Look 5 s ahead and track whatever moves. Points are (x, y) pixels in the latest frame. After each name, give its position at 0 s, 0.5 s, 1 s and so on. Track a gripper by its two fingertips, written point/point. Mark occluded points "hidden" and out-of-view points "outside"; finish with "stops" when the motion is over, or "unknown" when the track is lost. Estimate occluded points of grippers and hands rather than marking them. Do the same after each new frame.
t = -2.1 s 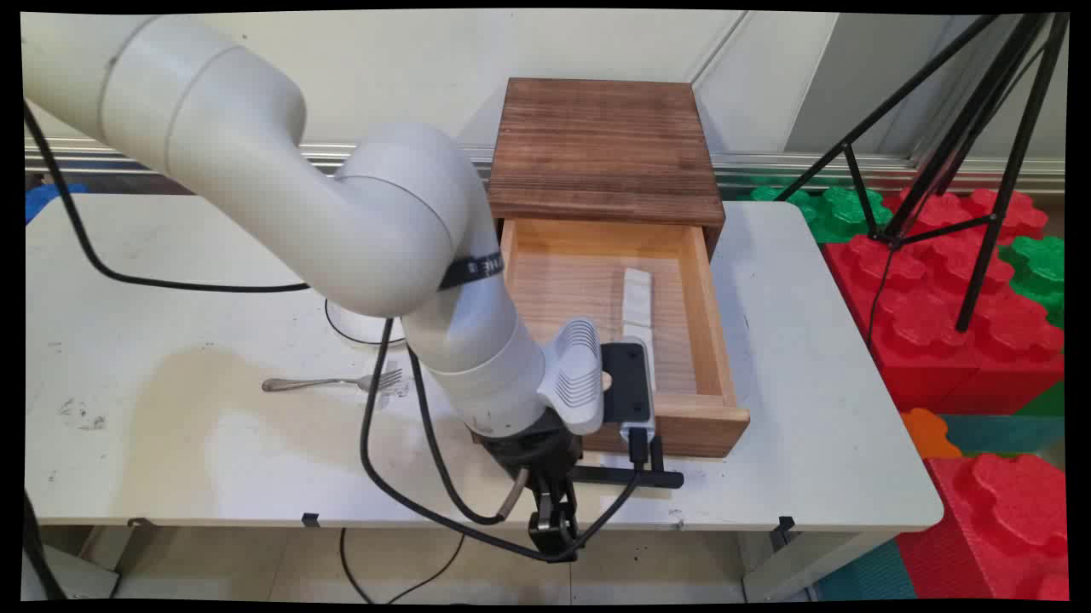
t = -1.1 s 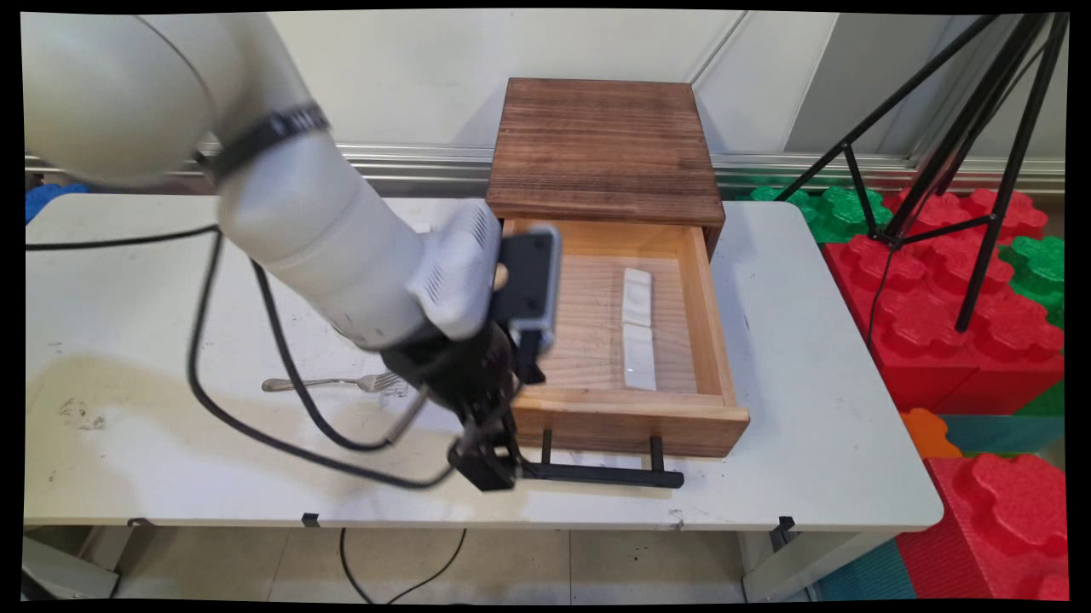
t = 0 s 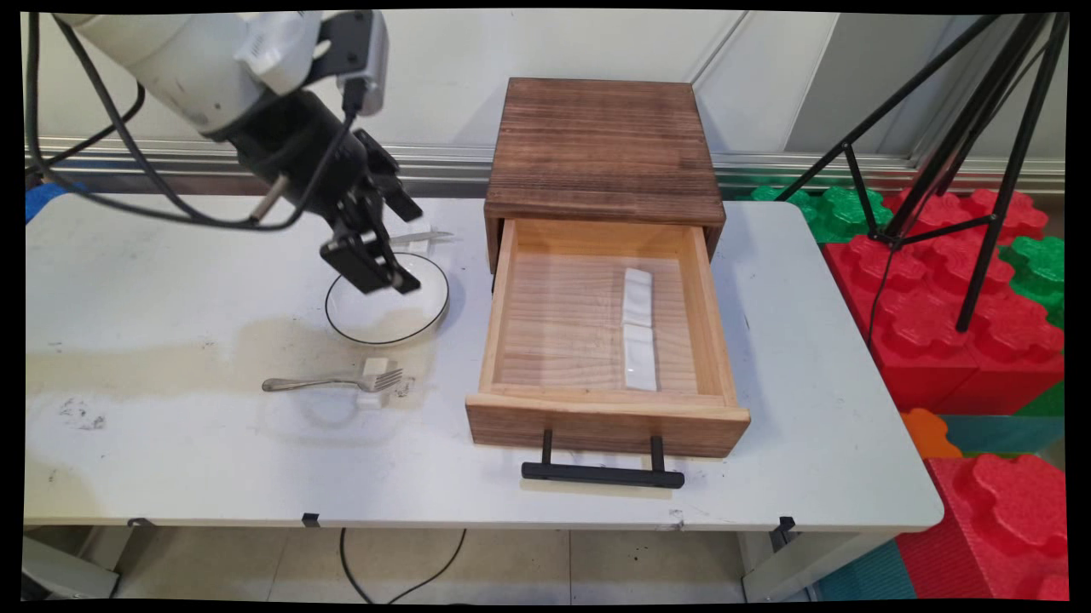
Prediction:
black robot gripper: (413, 286)/(416, 215) (386, 228)/(380, 165) (366, 199)/(360, 143) (360, 189)/(355, 144) (366, 192)/(360, 155) (373, 196)/(369, 166) (377, 204)/(373, 177) (375, 222)/(373, 196) (382, 238)/(379, 213) (385, 246)/(384, 223) (386, 251)/(384, 229)

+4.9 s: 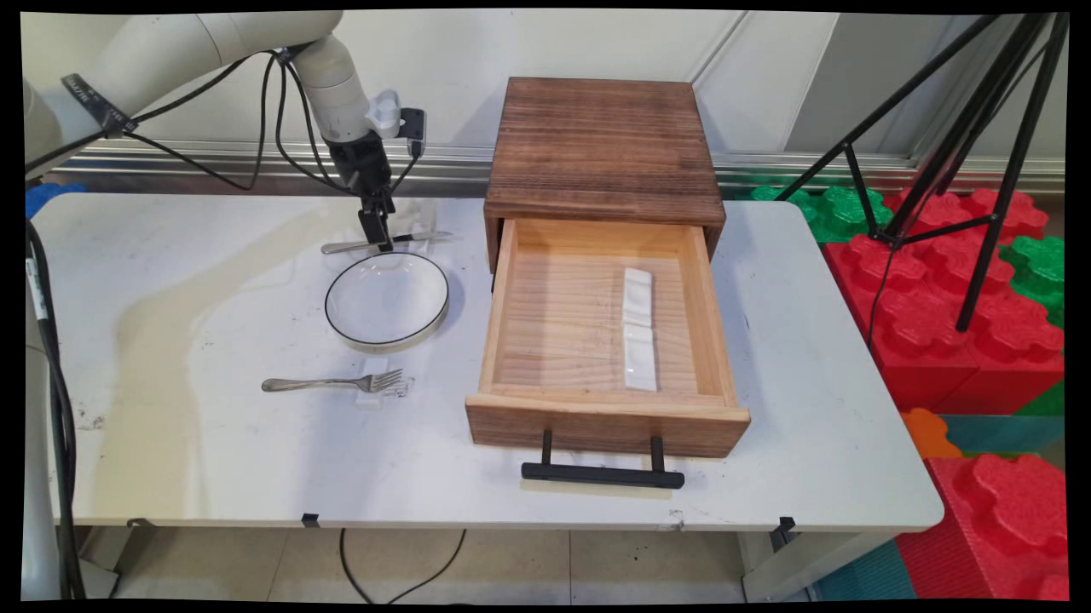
silver table knife: (387, 242) (386, 239) (384, 232) (377, 198) (377, 163) (411, 119) (459, 108) (510, 130) (561, 152) (593, 188) (609, 222)
black robot gripper: (385, 252)/(384, 228) (388, 247)/(386, 231) (390, 237)/(388, 229) (384, 202)/(381, 193) (384, 169)/(380, 160) (416, 125)/(413, 115) (463, 116)/(459, 105) (512, 139)/(509, 128) (561, 162)/(558, 151) (594, 198)/(592, 186) (610, 231)/(609, 219)

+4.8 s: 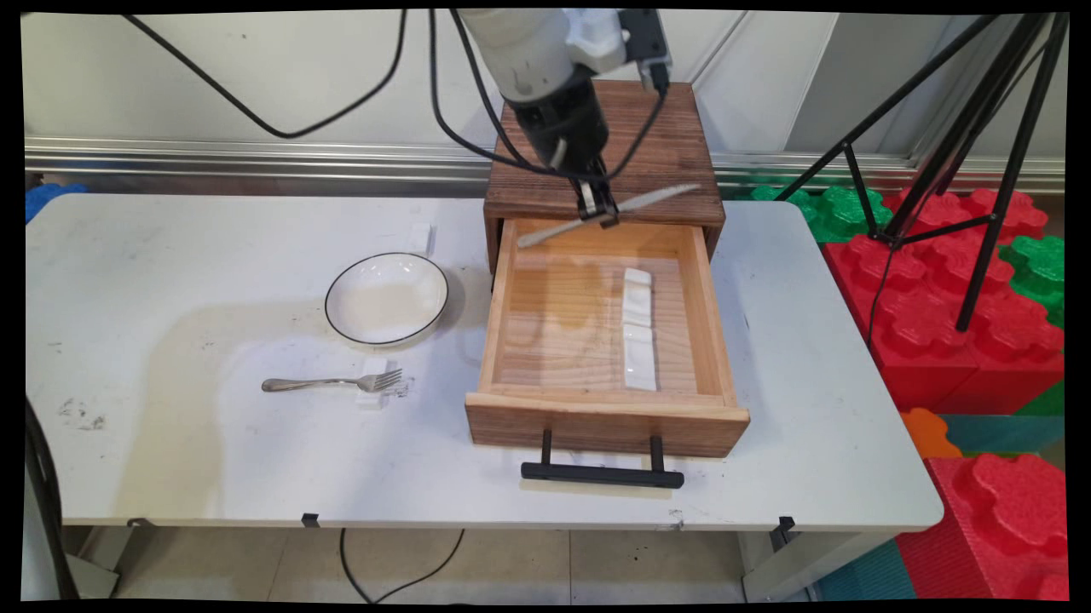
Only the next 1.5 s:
silver table knife: (609, 213) (609, 237) (609, 260) (609, 283)
black robot gripper: (610, 221)/(609, 209) (610, 245)/(609, 233) (610, 268)/(609, 257) (610, 289)/(609, 279)

